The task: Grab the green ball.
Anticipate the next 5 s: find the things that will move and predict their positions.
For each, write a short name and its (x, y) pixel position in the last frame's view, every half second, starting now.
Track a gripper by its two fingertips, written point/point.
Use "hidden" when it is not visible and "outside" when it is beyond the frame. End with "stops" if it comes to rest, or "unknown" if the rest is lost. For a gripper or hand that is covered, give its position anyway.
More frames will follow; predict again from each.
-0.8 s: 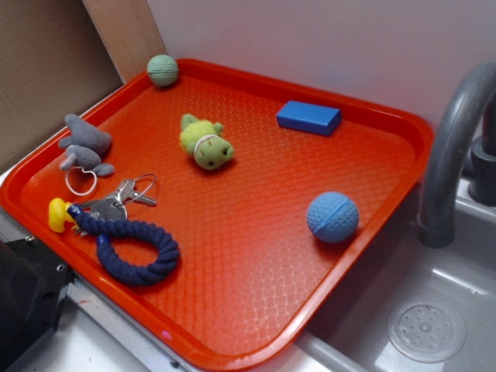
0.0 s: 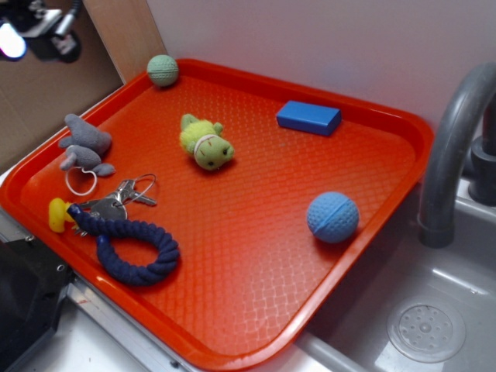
green ball: (163, 71) (163, 71) (163, 71) (163, 71) (163, 71) (163, 71) (163, 71) (163, 71) (164, 72) (148, 64) (54, 18)
robot's right gripper: (18, 49)/(64, 49) (73, 61)/(119, 58) (117, 75)/(160, 73) (143, 72)/(184, 76) (149, 63)/(190, 69) (143, 66)/(186, 73) (145, 69)/(183, 75) (155, 72)/(173, 74) (157, 73)/(170, 76) (142, 71)/(154, 72) (31, 7)/(44, 7)

